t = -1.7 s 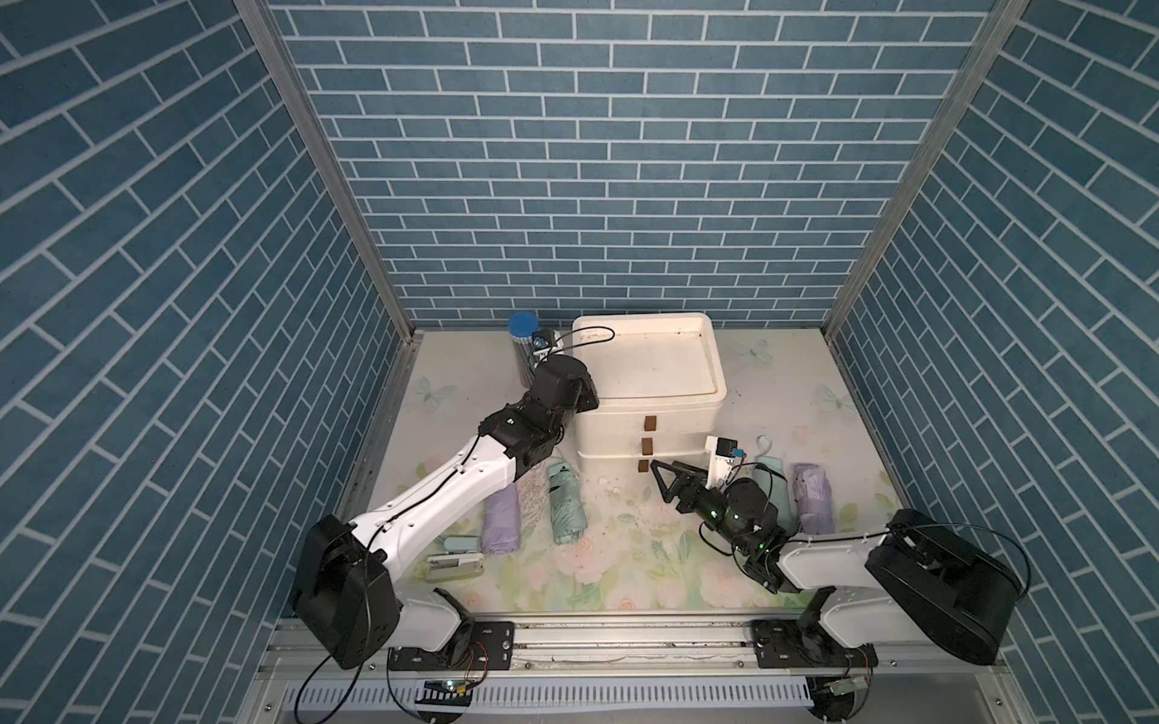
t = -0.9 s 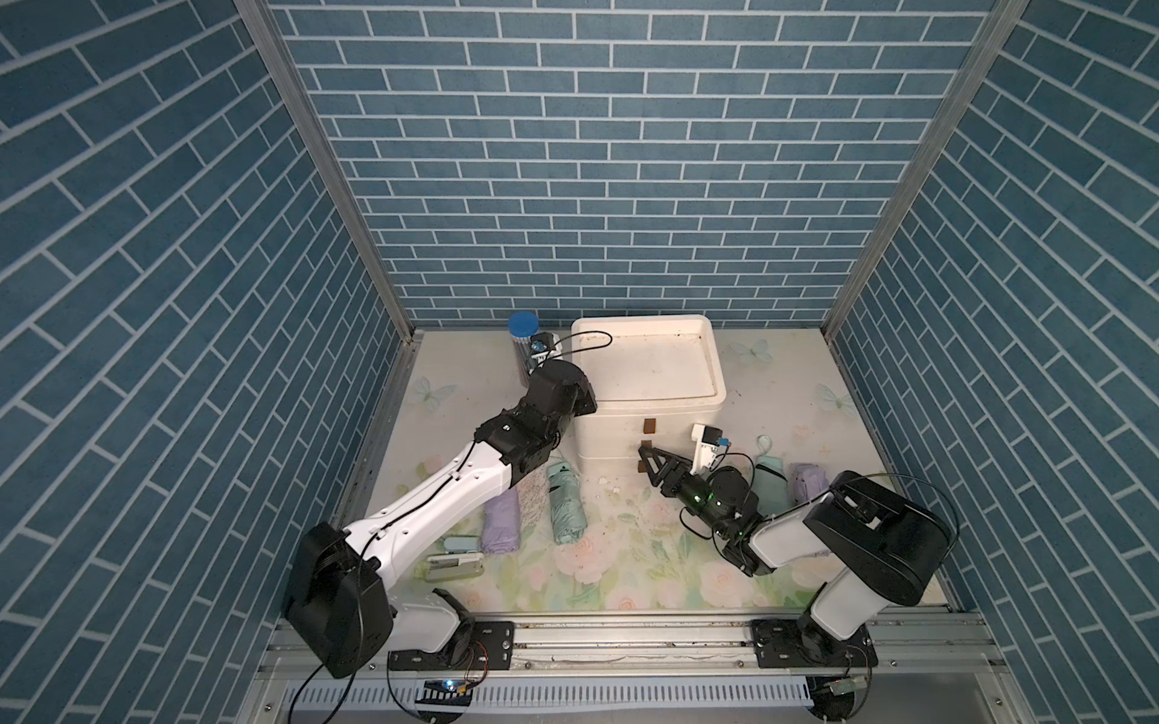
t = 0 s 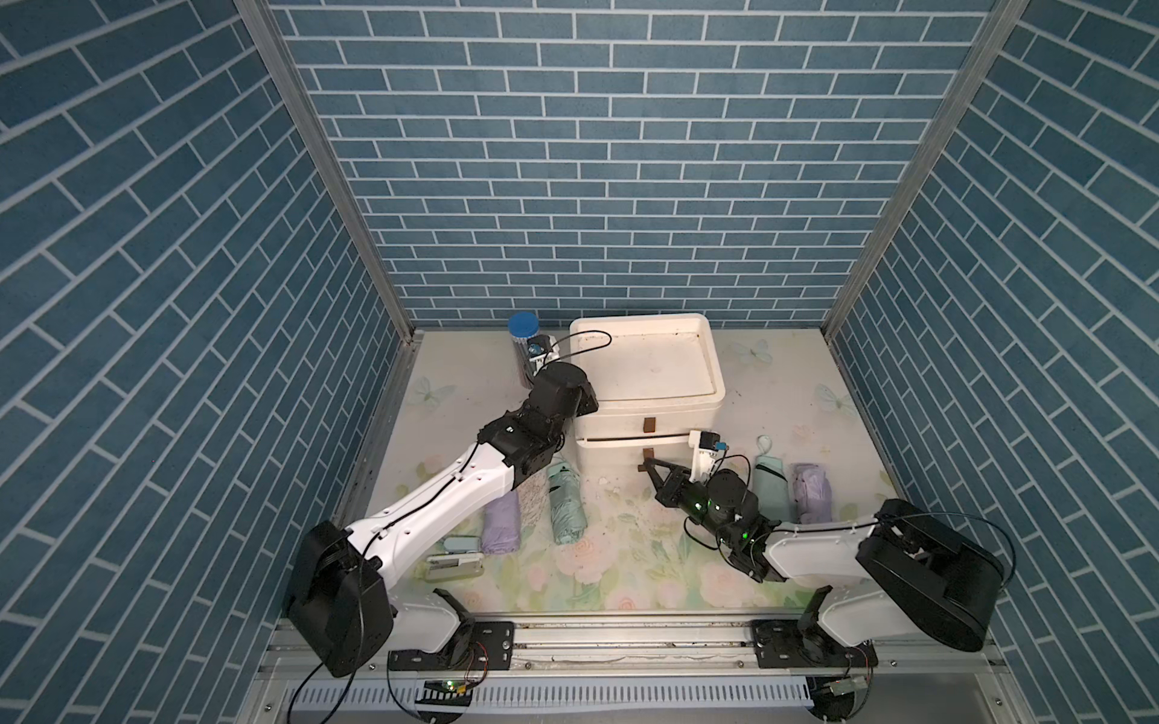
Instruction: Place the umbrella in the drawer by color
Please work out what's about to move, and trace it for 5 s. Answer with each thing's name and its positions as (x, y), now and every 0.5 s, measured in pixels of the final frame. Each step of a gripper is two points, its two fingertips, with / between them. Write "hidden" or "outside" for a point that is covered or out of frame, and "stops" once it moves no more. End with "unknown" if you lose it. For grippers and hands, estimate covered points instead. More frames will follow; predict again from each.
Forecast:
purple folded umbrella: (813, 507) (813, 507) (813, 507) (813, 507) (813, 507) (813, 507) (813, 507) (813, 507) (810, 477) (768, 409) (690, 409)
white drawer with brown tab: (646, 433) (648, 452) (650, 465) stops
robot's left gripper: (572, 380)/(582, 377) (572, 380)/(582, 376) (572, 380)/(582, 376) (573, 380)/(582, 376) (573, 379)/(583, 376) (574, 386)/(595, 381) (566, 374)/(591, 373) (574, 383)/(597, 383) (574, 385)/(597, 385) (587, 384)/(617, 387) (627, 406)/(655, 425)
robot's right gripper: (646, 462)/(646, 462) (653, 492)/(654, 492) (653, 514)/(654, 514) (656, 521)/(657, 520) (649, 518)/(672, 512) (743, 433)/(779, 443) (796, 475)/(835, 498) (796, 485)/(824, 502) (807, 477)/(813, 481) (772, 394)/(776, 395) (679, 392)/(681, 390)

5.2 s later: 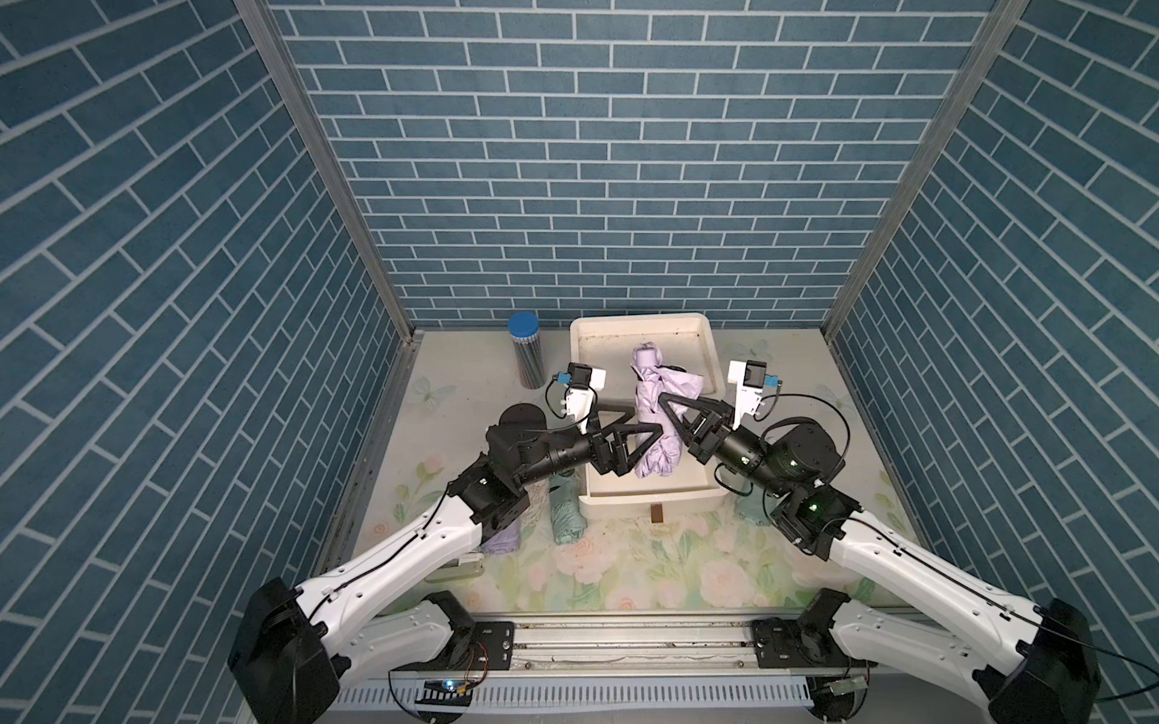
purple folded umbrella: (659, 409) (653, 414) (656, 419) (659, 435) (663, 445) (664, 460) (656, 471) stops
robot's left gripper: (636, 411)/(661, 430) (642, 416)/(654, 424) (634, 432)/(650, 445) (633, 440)/(648, 455) (626, 429)/(656, 460) (554, 386)/(605, 395) (530, 392)/(577, 388) (538, 402)/(583, 398) (531, 411)/(573, 404) (509, 452)/(541, 440) (492, 488)/(517, 474)
robot's right gripper: (662, 395)/(663, 393) (651, 393)/(663, 388) (651, 381)/(687, 381) (658, 401)/(679, 402) (668, 403)/(679, 403) (687, 435)/(696, 437) (680, 446)/(688, 449) (667, 446)/(698, 452) (669, 450)/(700, 449) (634, 470)/(663, 463) (633, 462)/(663, 454)

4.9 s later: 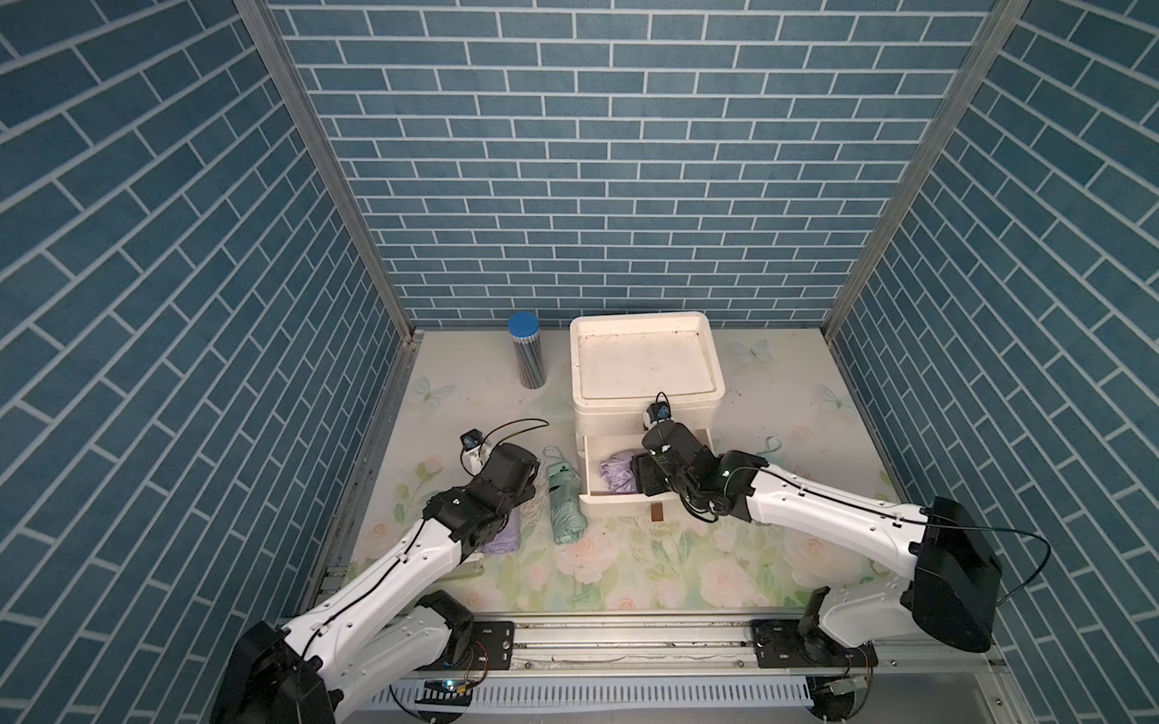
purple folded umbrella: (502, 510) (502, 510) (502, 510) (502, 509) (502, 507) (498, 442) (607, 422) (648, 444) (656, 459) stops
robot's left gripper: (496, 484)/(521, 472) (476, 503)/(502, 484) (474, 514)/(500, 494) (480, 524)/(500, 509) (491, 513)/(494, 510) (487, 444)/(491, 442) (589, 401)/(593, 402) (638, 435)/(641, 438) (652, 450)/(655, 454) (646, 451)/(649, 454) (637, 436)/(655, 457)
robot's right gripper: (633, 464)/(662, 457) (637, 456)/(667, 448) (645, 457)/(675, 448) (644, 460)/(674, 452) (642, 459)/(671, 450) (645, 453)/(676, 446) (684, 437)/(720, 435) (692, 434)/(726, 430) (679, 431)/(707, 424) (673, 451)/(685, 446) (670, 452)/(675, 450)

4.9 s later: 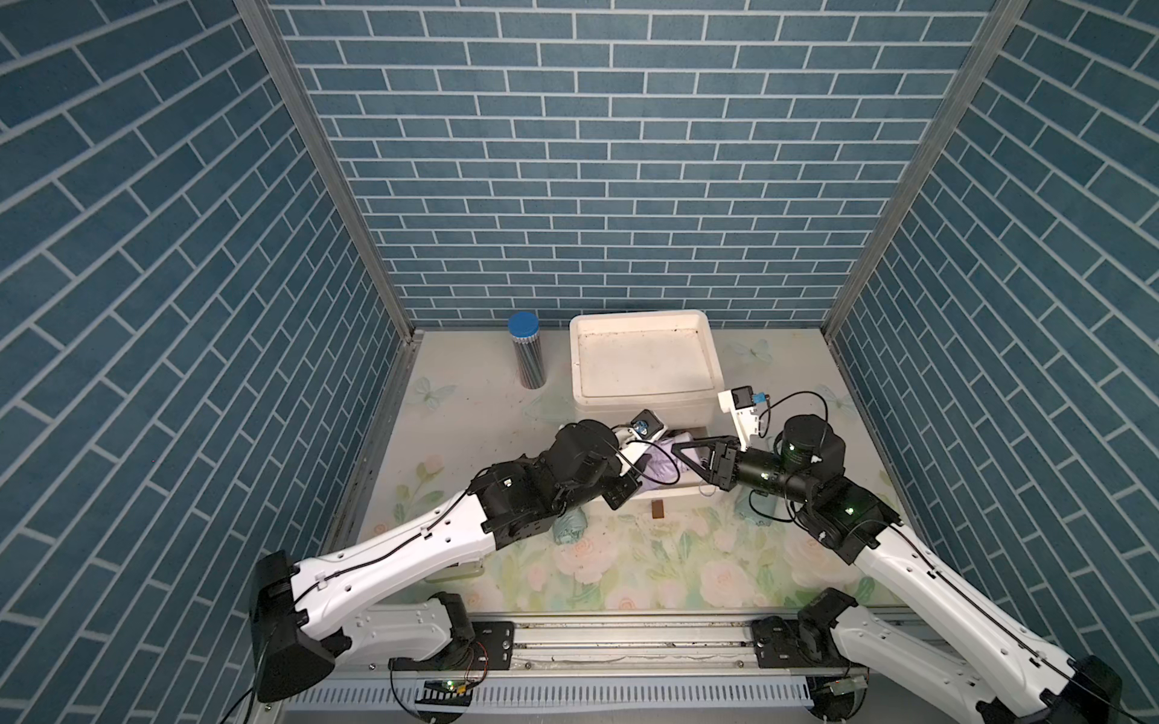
purple folded umbrella: (657, 462) (659, 463) (656, 465) (661, 456) (652, 463) (645, 463) (646, 472) stops
robot's left gripper: (639, 445)/(650, 458) (615, 407)/(642, 424) (585, 388)/(618, 398) (584, 393)/(615, 401) (573, 393)/(605, 398) (559, 390)/(591, 393) (556, 391)/(590, 394) (544, 386)/(582, 385) (558, 360)/(586, 357) (571, 362)/(586, 361) (575, 361)/(586, 361)
robot's right gripper: (673, 448)/(678, 446) (673, 449)/(679, 448) (689, 451)/(696, 451) (689, 445)/(696, 445) (669, 449)/(677, 448) (652, 442)/(661, 444) (662, 435)/(687, 437) (663, 467)/(673, 465) (646, 534)/(662, 523) (648, 531)/(668, 524) (636, 520)/(659, 513)

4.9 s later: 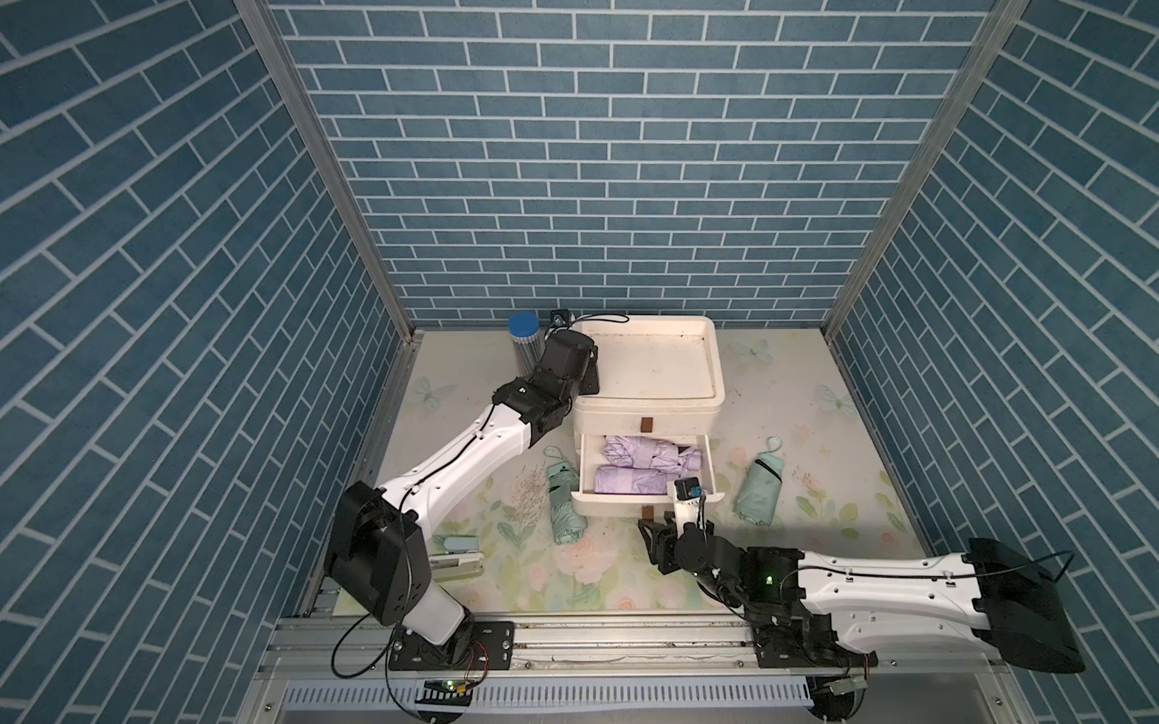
purple folded umbrella: (641, 481) (646, 472) (650, 465) (650, 465) (639, 453) (639, 453) (638, 442) hidden hidden hidden hidden
white drawer with brown tab: (646, 471) (651, 463) (654, 456) (654, 456) (645, 445) (645, 445) (646, 438) (646, 428) stops
robot's right gripper: (640, 522)/(664, 515) (646, 499)/(669, 496) (647, 497)/(663, 493) (641, 495)/(642, 495) (629, 454)/(640, 452) (628, 491)/(649, 482) (636, 478)/(659, 473) (637, 457)/(660, 454) (640, 449)/(664, 447) (650, 475)/(669, 473) (646, 472)/(663, 472)

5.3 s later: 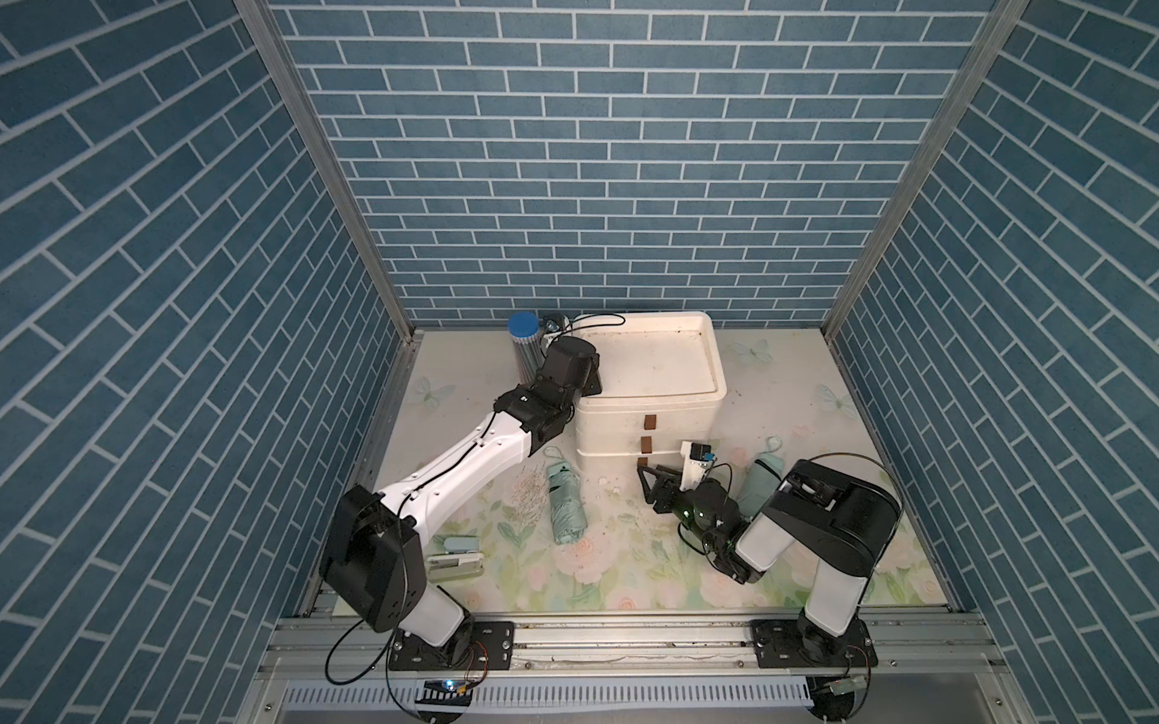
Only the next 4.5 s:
robot's right gripper: (640, 467)/(657, 468) (637, 463)/(654, 466) (635, 460)/(646, 462) (645, 462)/(646, 463) (635, 471)/(650, 471) (636, 463)/(649, 463) (639, 463)/(642, 463) (646, 468)/(647, 468) (647, 497)/(647, 497) (635, 479)/(658, 477)

